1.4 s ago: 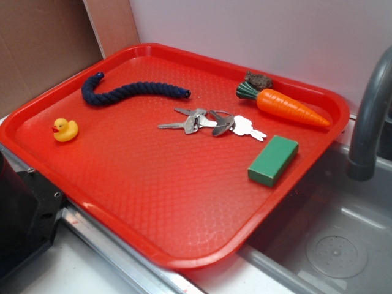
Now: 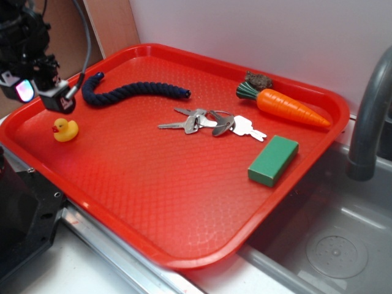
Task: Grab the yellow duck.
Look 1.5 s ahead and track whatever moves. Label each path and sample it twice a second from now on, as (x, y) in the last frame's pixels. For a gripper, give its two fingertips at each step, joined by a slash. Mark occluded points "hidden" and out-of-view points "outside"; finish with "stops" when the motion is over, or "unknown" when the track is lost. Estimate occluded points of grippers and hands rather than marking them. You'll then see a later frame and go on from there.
yellow rubber duck: (66, 130) (66, 130) (64, 128) (50, 87)
robot's right gripper: (33, 99)/(66, 107) (47, 134)/(77, 145) (72, 126)/(94, 135) (60, 86)/(81, 96)

